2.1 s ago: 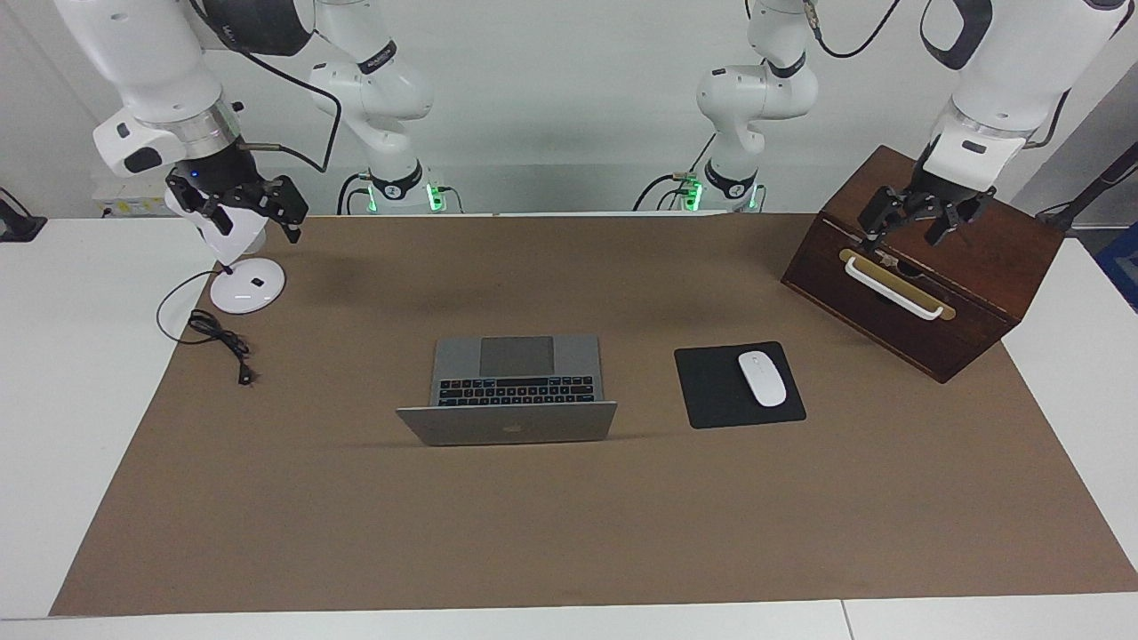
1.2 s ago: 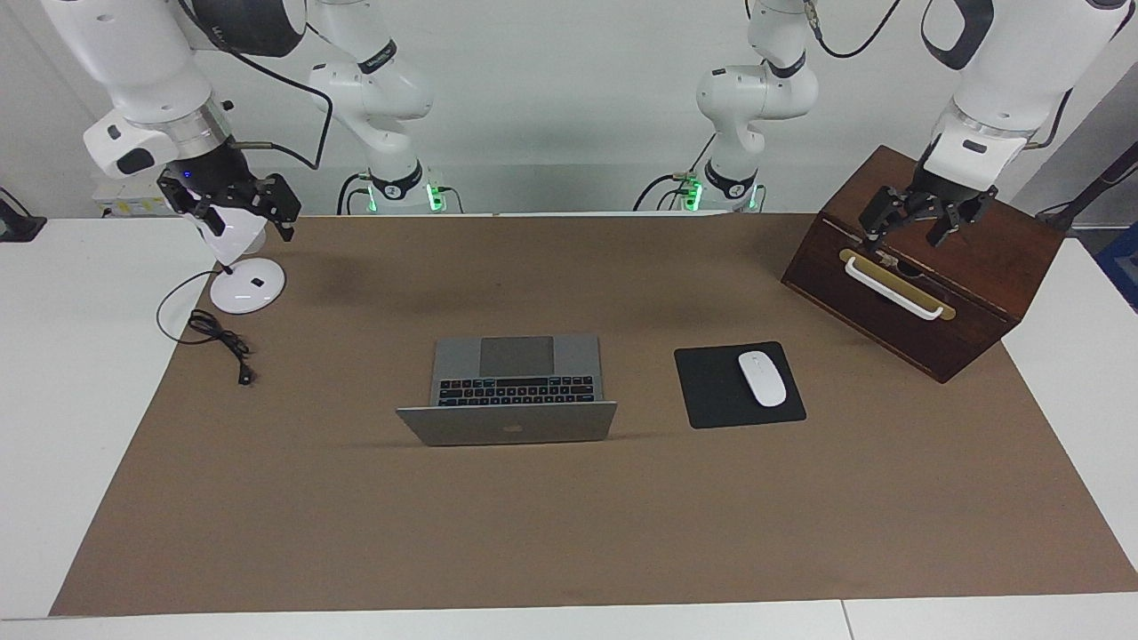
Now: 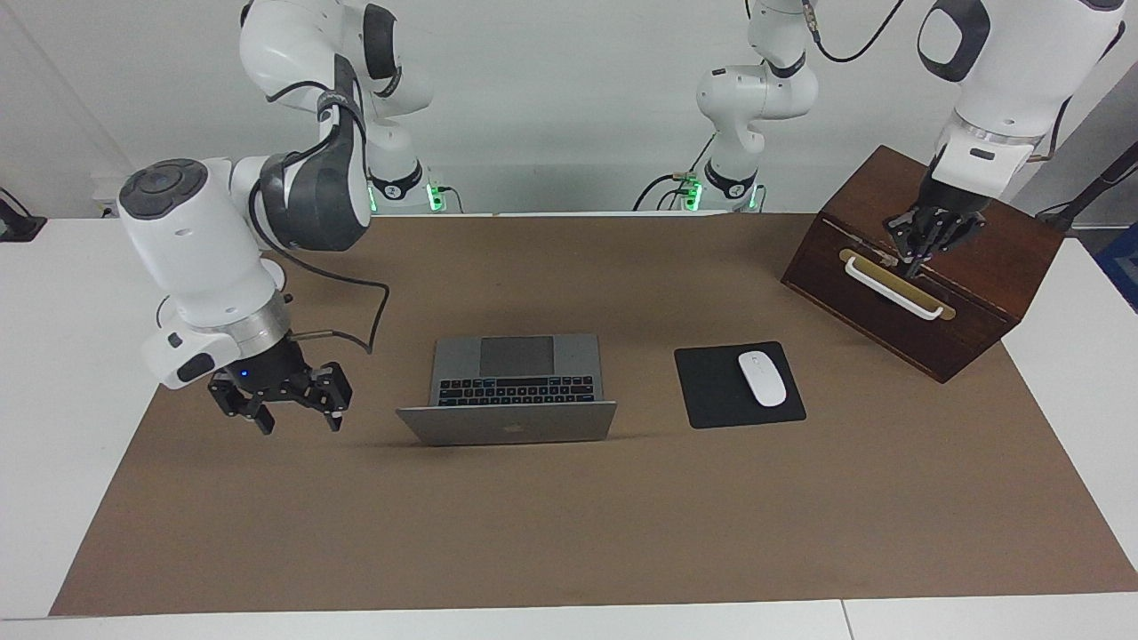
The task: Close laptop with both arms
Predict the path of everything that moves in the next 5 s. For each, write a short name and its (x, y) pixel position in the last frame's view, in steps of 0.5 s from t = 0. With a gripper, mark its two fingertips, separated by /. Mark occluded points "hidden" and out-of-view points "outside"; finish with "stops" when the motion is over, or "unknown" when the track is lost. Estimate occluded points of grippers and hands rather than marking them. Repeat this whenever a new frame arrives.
robot's left gripper: (906, 271)/(909, 271) (906, 281)/(906, 281) (865, 291)/(866, 291) (782, 304)/(783, 305) (701, 301)/(702, 302) (651, 305)/(651, 305) (610, 323)/(611, 323) (595, 331)/(595, 331) (590, 340)/(591, 340) (584, 346)/(585, 346) (585, 347)/(585, 348)
robot's right gripper: (273, 430)/(336, 427) (334, 467)/(376, 465) (400, 459)/(401, 459) (465, 438)/(466, 438) (485, 424)/(486, 424) (486, 419)/(487, 418) (496, 414)/(496, 414) (508, 402)/(508, 402) (508, 402)/(509, 402) (510, 395)/(510, 395) (515, 380)/(515, 381)

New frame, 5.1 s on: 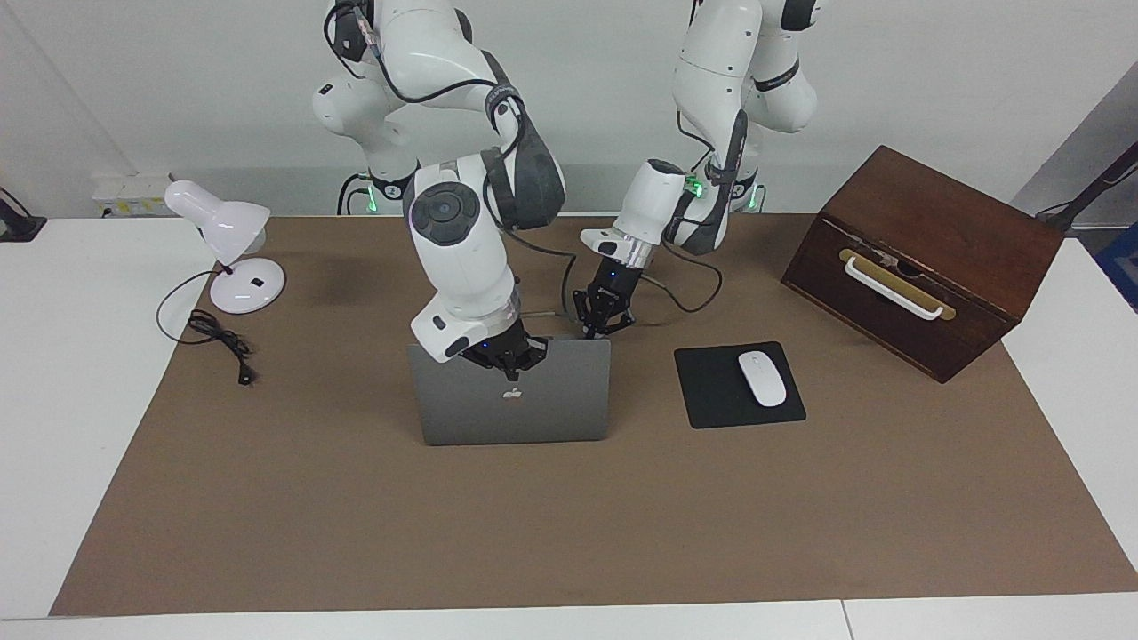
robot's left gripper: (586, 348)/(587, 348) (589, 349)/(589, 349) (591, 350)/(591, 350) (591, 350)/(591, 350) (591, 350)/(591, 350) (591, 350)/(591, 350) (591, 350)/(591, 350) (591, 350)/(591, 350) (592, 350)/(592, 350) (601, 350)/(601, 350) (616, 322)/(616, 322)
robot's right gripper: (513, 376)/(513, 377) (507, 354)/(508, 354) (504, 337)/(504, 337) (510, 344)/(511, 344) (518, 345)/(518, 345) (519, 346)/(519, 346) (513, 332)/(513, 332) (490, 333)/(491, 333) (440, 331)/(440, 331) (395, 317)/(395, 317) (344, 277)/(352, 278)

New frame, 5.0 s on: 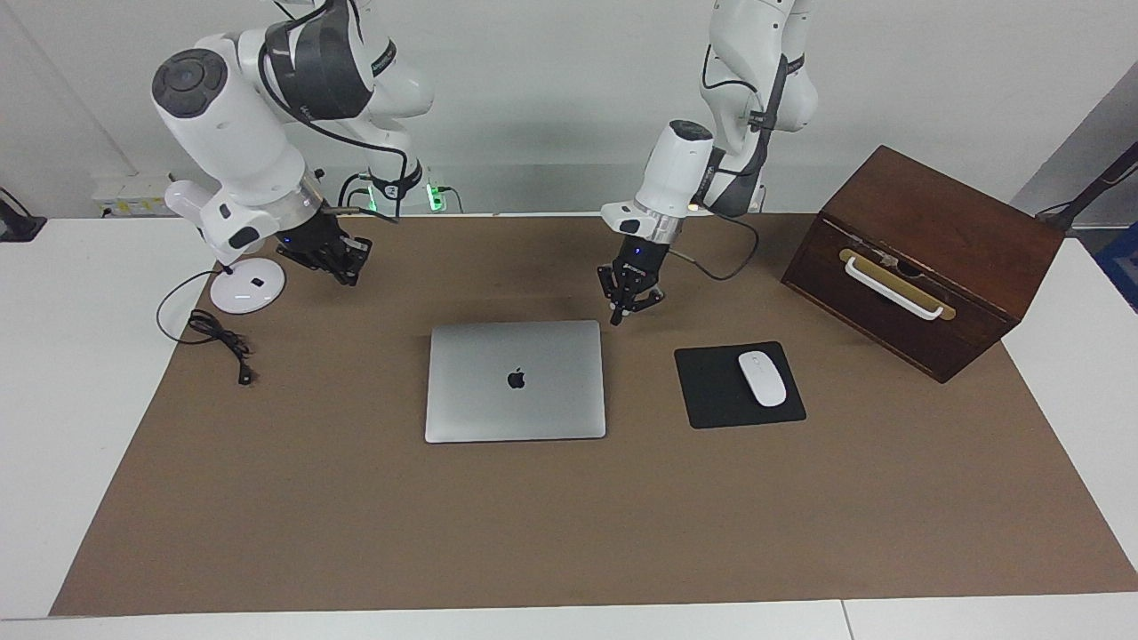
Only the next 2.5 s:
robot's left gripper: (615, 324)/(616, 324) (649, 289)/(650, 289) (702, 275)/(736, 285) (792, 278)/(844, 282) (850, 271)/(905, 269) (878, 224)/(938, 223)
robot's right gripper: (347, 280)/(354, 280) (294, 246)/(339, 251) (271, 237)/(329, 243) (245, 229)/(304, 233) (244, 231)/(303, 235) (235, 231)/(296, 236)

